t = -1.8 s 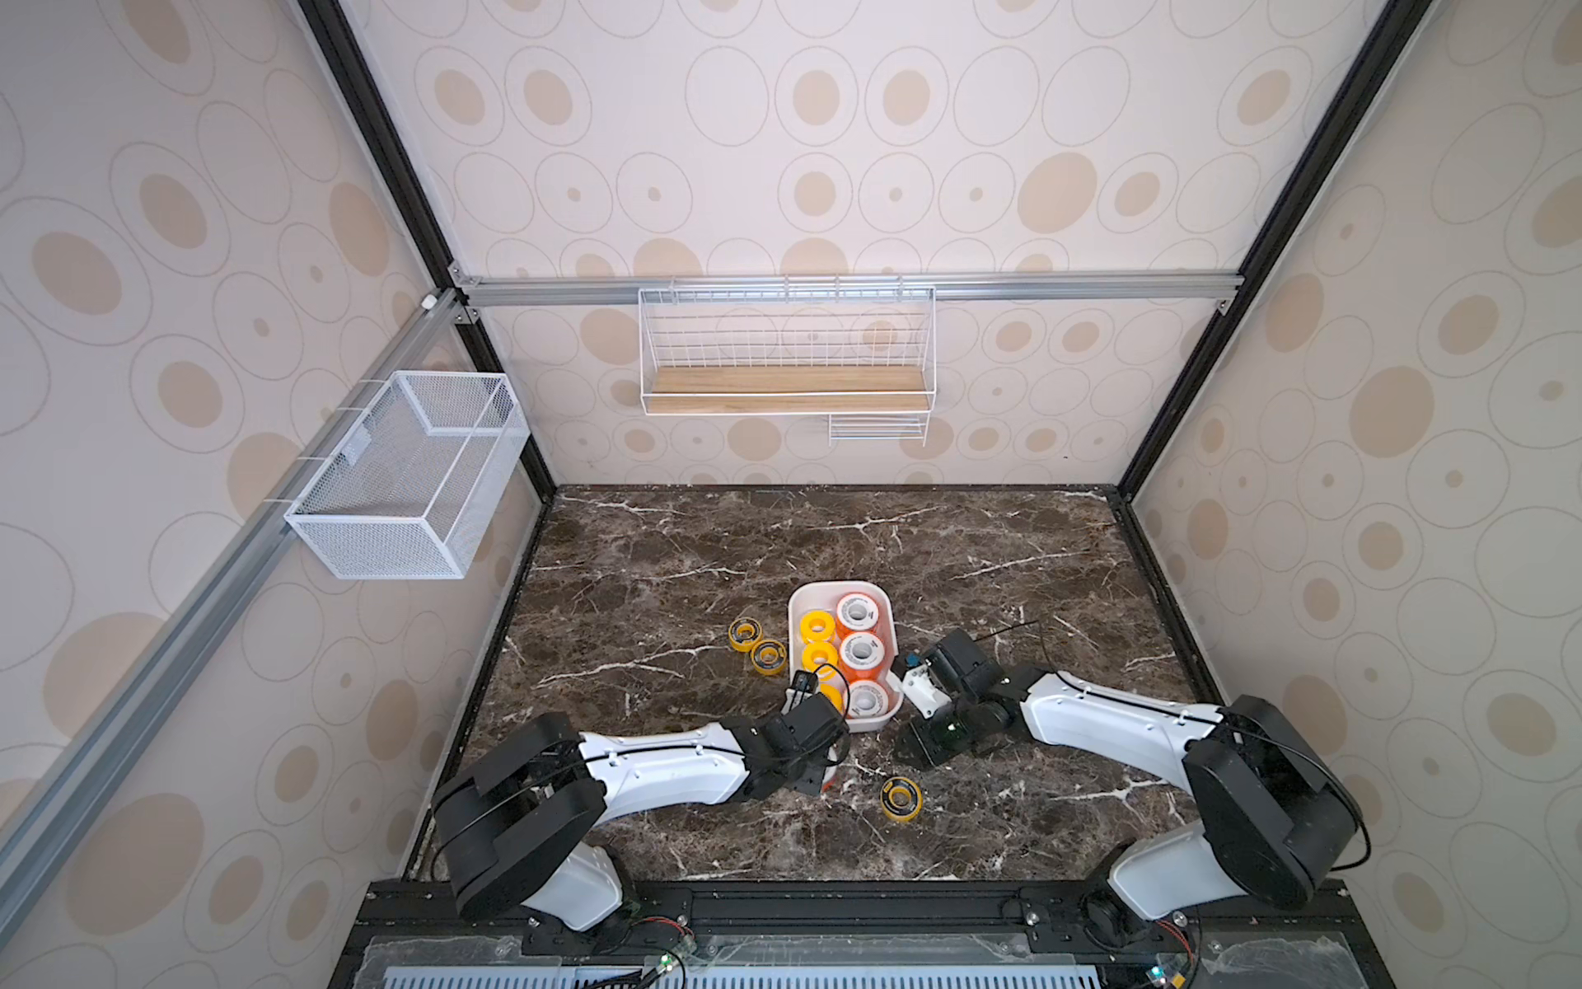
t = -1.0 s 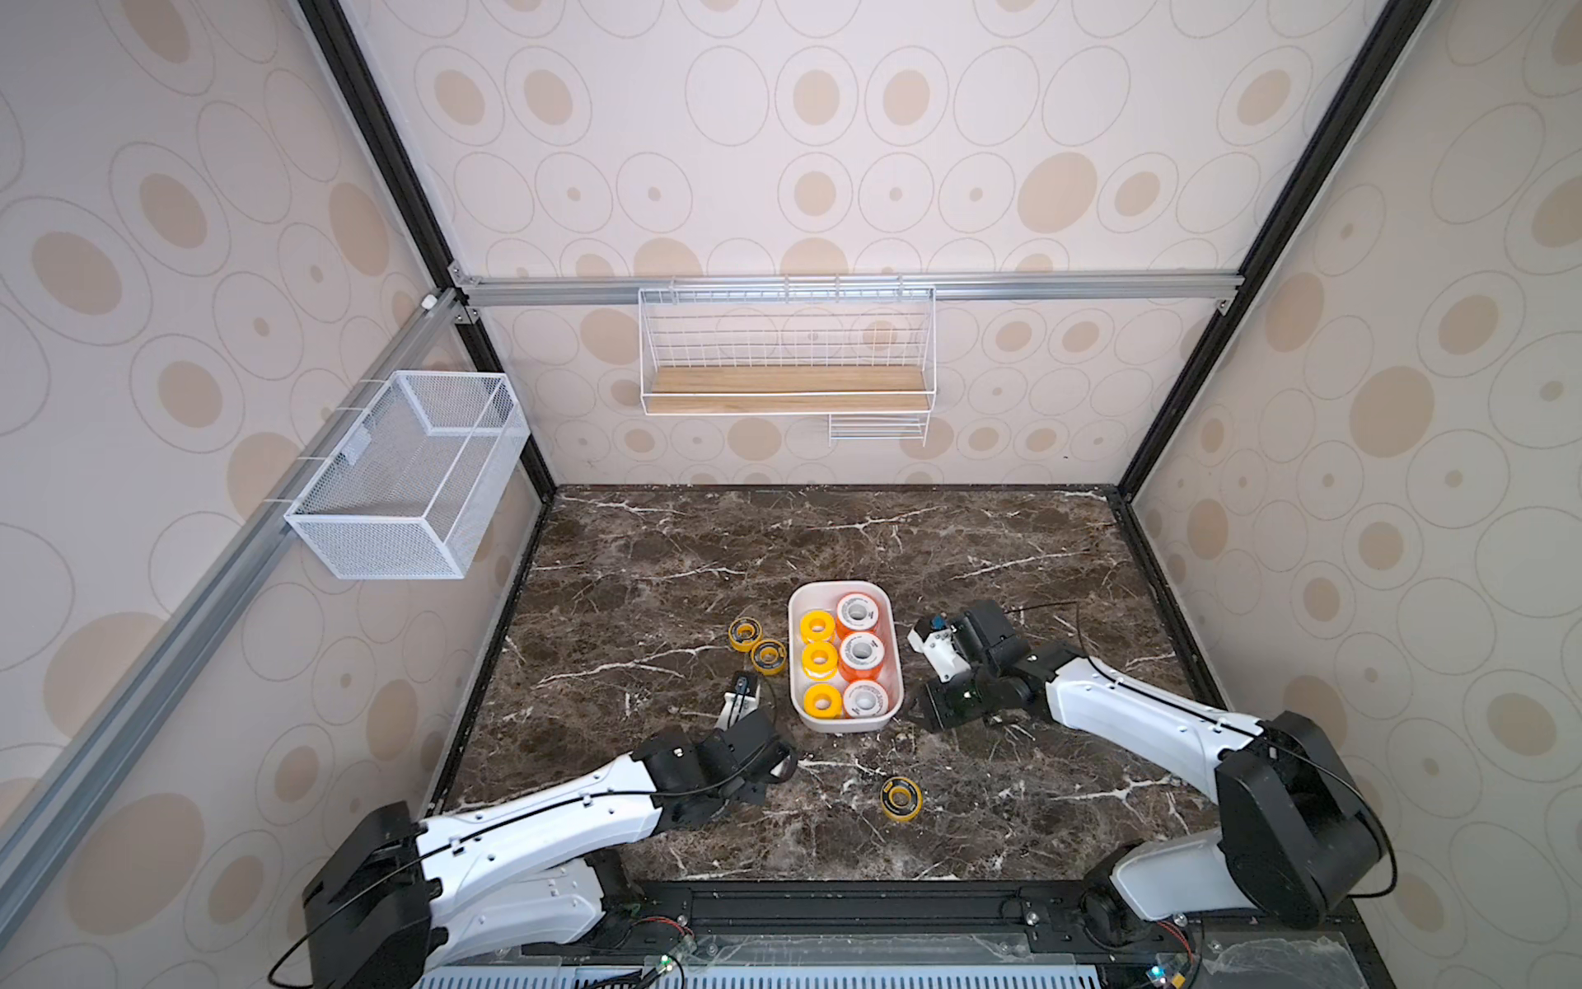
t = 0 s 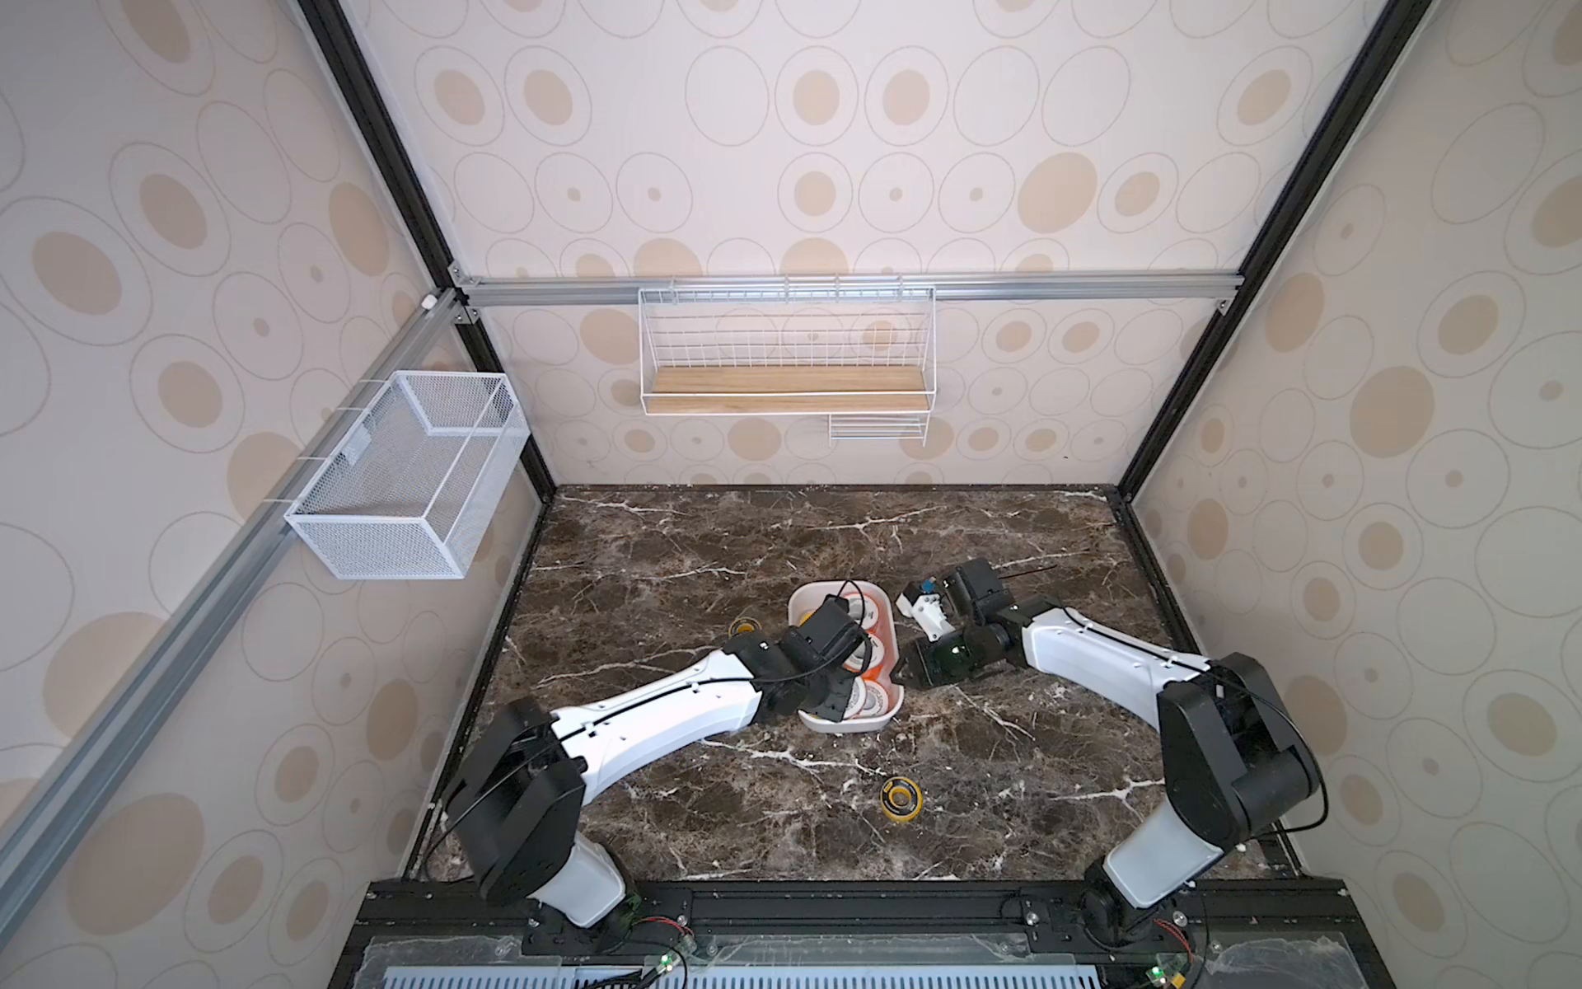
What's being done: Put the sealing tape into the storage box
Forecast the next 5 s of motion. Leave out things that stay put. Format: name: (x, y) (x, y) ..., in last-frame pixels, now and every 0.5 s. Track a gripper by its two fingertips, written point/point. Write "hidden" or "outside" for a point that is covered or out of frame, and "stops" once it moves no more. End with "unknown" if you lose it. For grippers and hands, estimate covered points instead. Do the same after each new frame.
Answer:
robot's left gripper: (818, 683)/(834, 689) (839, 686)/(854, 691) (844, 688)/(860, 694) (847, 690)/(871, 699) (820, 641)/(848, 651) (709, 626)/(741, 629) (686, 639)/(722, 642) stops
robot's right gripper: (892, 679)/(908, 676) (889, 679)/(901, 677) (889, 680)/(901, 678) (890, 682)/(906, 679) (908, 684)/(930, 676) (936, 730)/(963, 715) (916, 777)/(948, 748) (894, 816)/(929, 770) (886, 823)/(919, 777) (891, 813)/(917, 780) (882, 797)/(907, 766)

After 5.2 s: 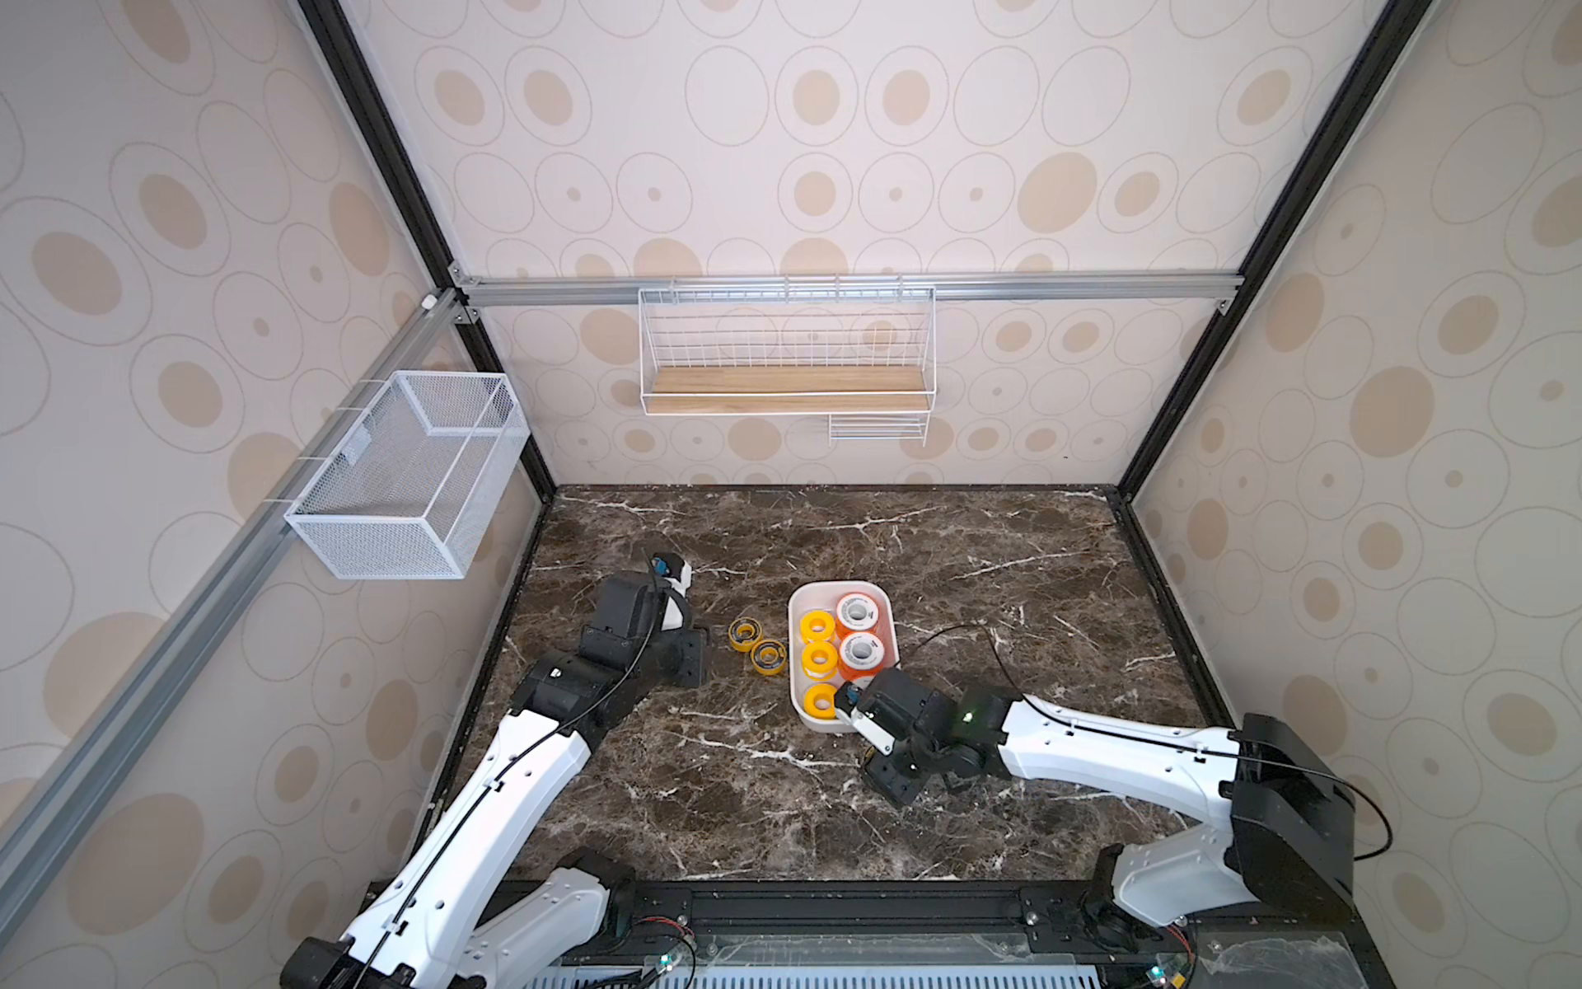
robot's left gripper: (676, 639)/(714, 642) (676, 640)/(714, 643) (672, 639)/(711, 642) (670, 640)/(709, 642) (670, 640)/(708, 642) (670, 641)/(709, 643) (671, 641)/(709, 643) (673, 645)/(717, 647) (689, 648)/(737, 643) (704, 631)/(756, 626) (719, 628)/(770, 628)
robot's right gripper: (870, 781)/(895, 749) (842, 675)/(869, 650) (816, 618)/(841, 598) (806, 615)/(830, 595) (803, 620)/(827, 598) (803, 625)/(827, 602) (801, 622)/(826, 597) (814, 614)/(841, 590) (903, 635)/(935, 623) (918, 628)/(952, 618) (916, 630)/(950, 620)

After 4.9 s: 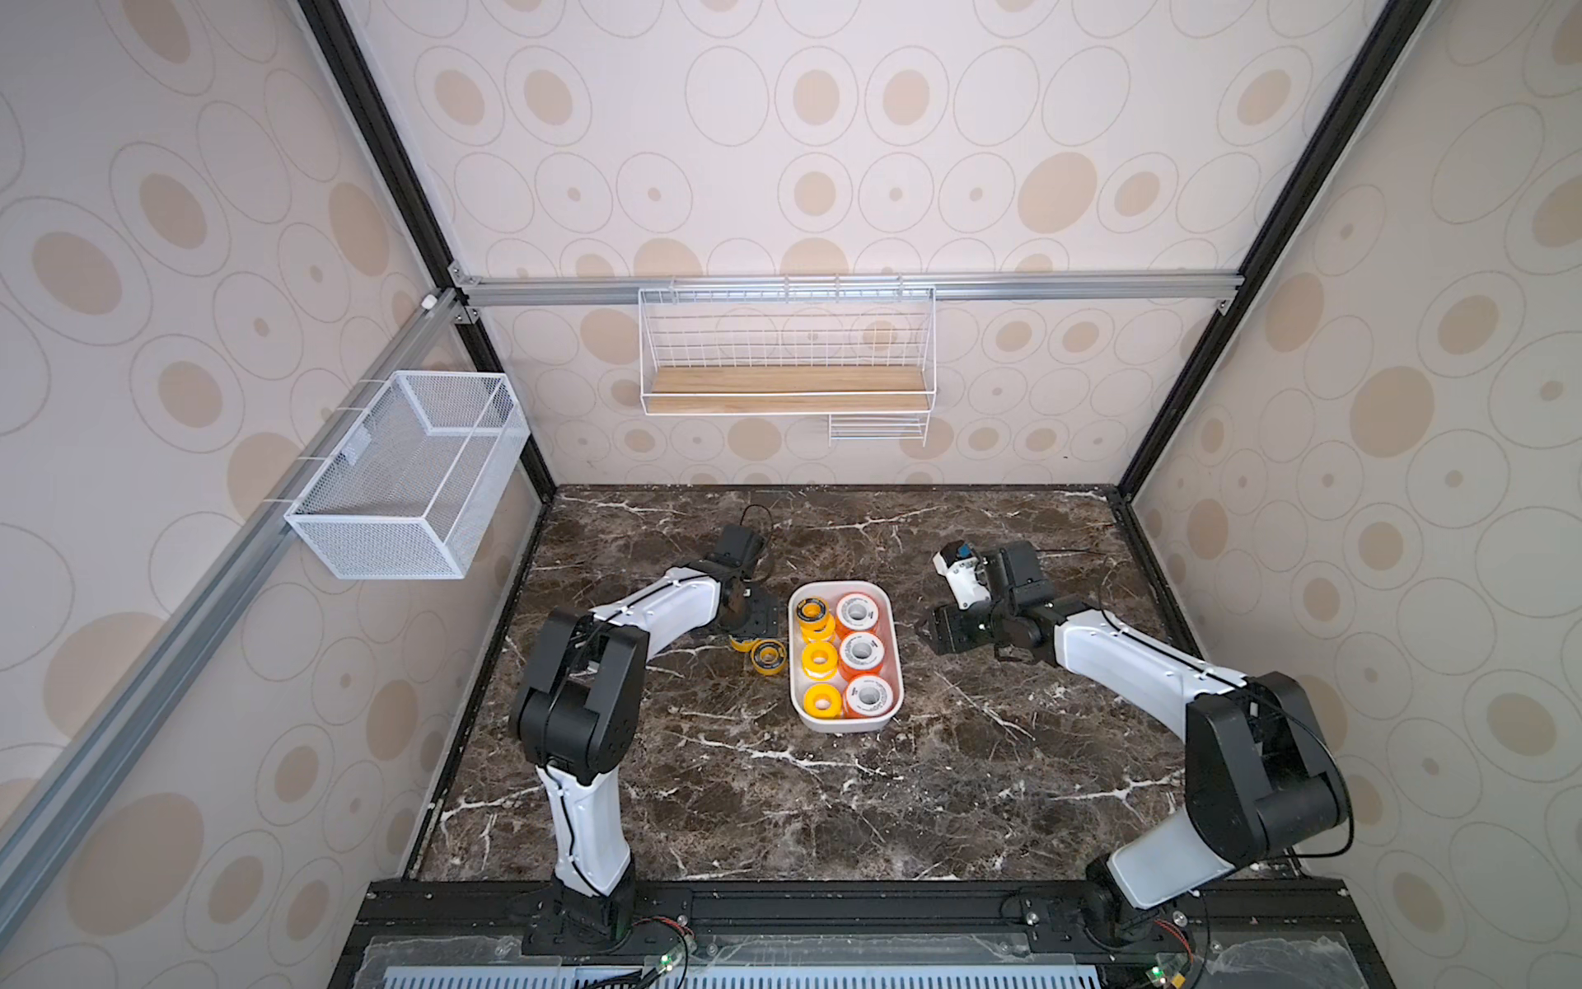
yellow and black tape ring: (744, 633) (744, 633) (742, 635) (738, 628) (751, 623) hidden hidden hidden (816, 648) stops
robot's left gripper: (718, 626)/(770, 625) (727, 628)/(769, 629) (729, 633)/(760, 634) (720, 627)/(751, 628) (745, 623)/(777, 626) (791, 632)/(824, 640) (803, 637)/(835, 647) (803, 638)/(835, 649) (801, 640)/(836, 652) (793, 626)/(829, 638) (734, 632)/(775, 641)
robot's right gripper: (916, 629)/(951, 619) (914, 634)/(948, 625) (912, 638)/(945, 628) (901, 643)/(928, 635) (892, 645)/(913, 639) (889, 644)/(902, 640) stops

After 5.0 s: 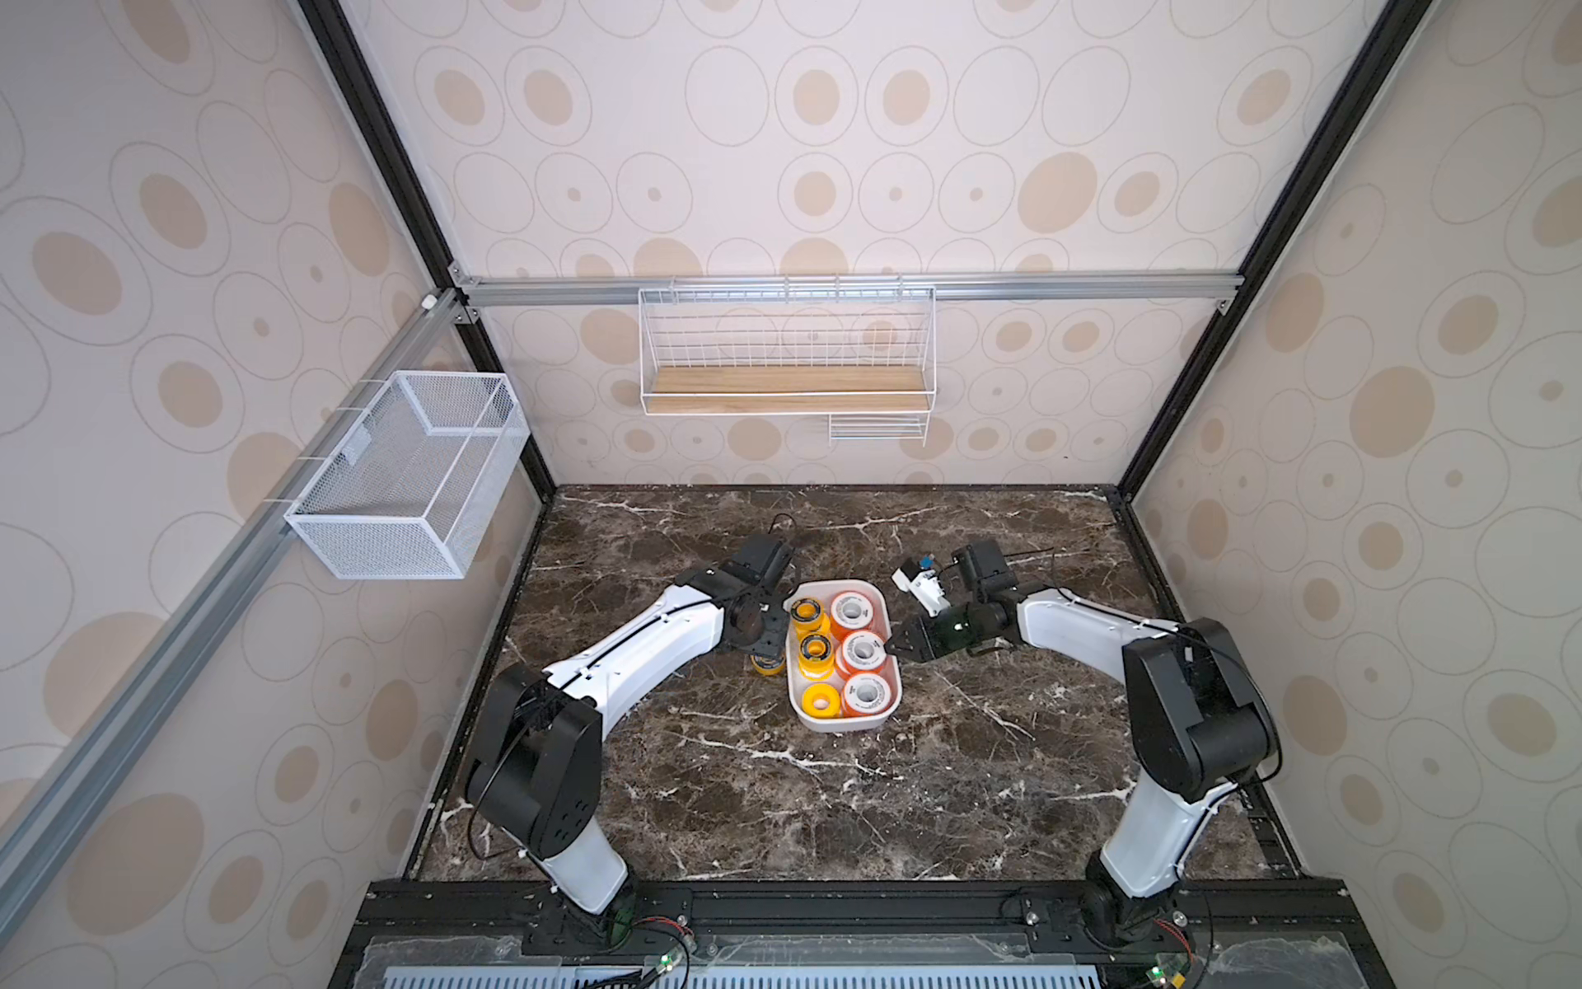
white storage box: (840, 655) (840, 655) (840, 655) (840, 655) (845, 653) (856, 650) (869, 651) (873, 653) (871, 654) stops
yellow and black tape ring: (806, 611) (806, 611) (806, 611) (806, 611) (810, 607) (822, 602) (839, 606) (843, 606) (840, 607) (830, 613) (826, 613)
yellow and black tape ring: (816, 648) (816, 648) (816, 648) (816, 648) (820, 644) (831, 639) (844, 643) (848, 643) (846, 644) (837, 651) (835, 653)
robot's left gripper: (734, 632)/(775, 641) (729, 639)/(770, 645) (727, 641)/(768, 646) (729, 636)/(770, 640) (733, 637)/(774, 642) (739, 642)/(787, 647) (743, 649)/(794, 655) (750, 658)/(795, 664) (752, 653)/(783, 657) (747, 640)/(779, 644) (780, 653)/(814, 662)
robot's right gripper: (885, 650)/(896, 646) (885, 650)/(896, 646) (887, 614)/(902, 611) (884, 628)/(902, 625) (882, 625)/(895, 623) (900, 627)/(909, 625) (915, 627)/(924, 625) (916, 628)/(925, 626) (911, 629)/(922, 627) (899, 632)/(911, 630) (896, 635)/(908, 633)

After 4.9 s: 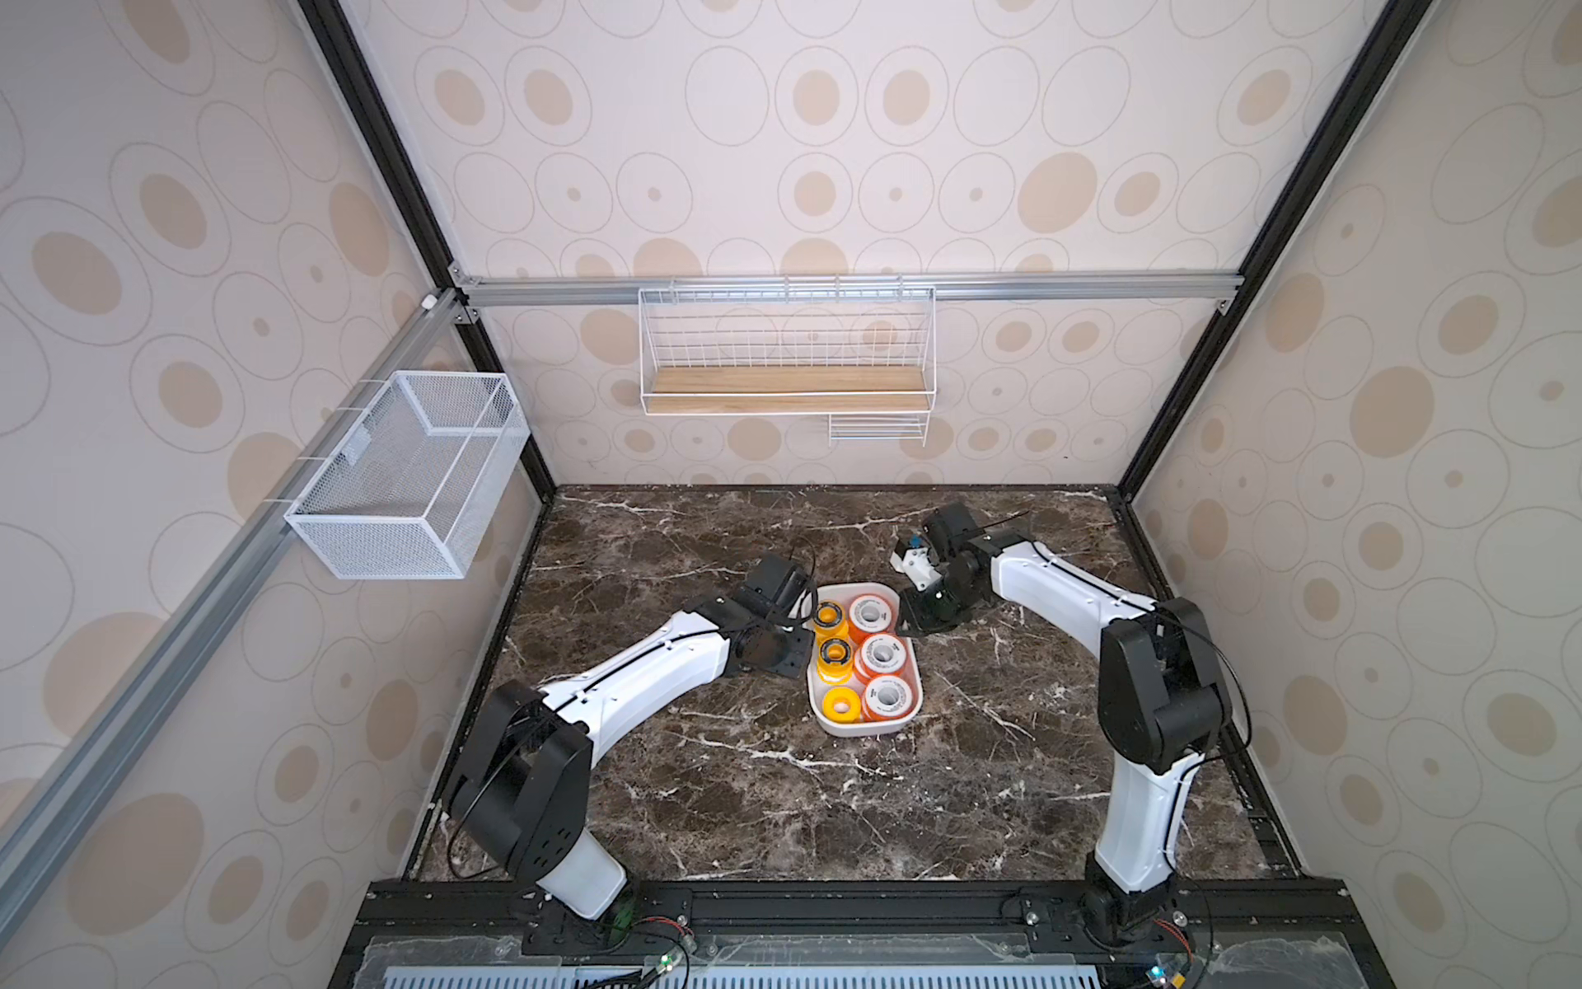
robot's left gripper: (772, 650)/(806, 658) (816, 661)/(848, 675) (818, 682)/(849, 698) (821, 685)/(852, 703) (817, 684)/(853, 704) (789, 643)/(829, 665) (725, 611)/(774, 630) (643, 609)/(703, 611) (556, 633)/(620, 618) (580, 628)/(642, 621) (601, 619)/(661, 618)
robot's right gripper: (896, 633)/(908, 631) (891, 638)/(904, 636) (891, 640)/(903, 638) (891, 640)/(903, 638) (890, 640)/(905, 638) (896, 627)/(917, 622) (932, 613)/(968, 602) (991, 603)/(1048, 593) (1064, 618)/(1134, 618) (1073, 626)/(1141, 635) (1050, 619)/(1116, 621)

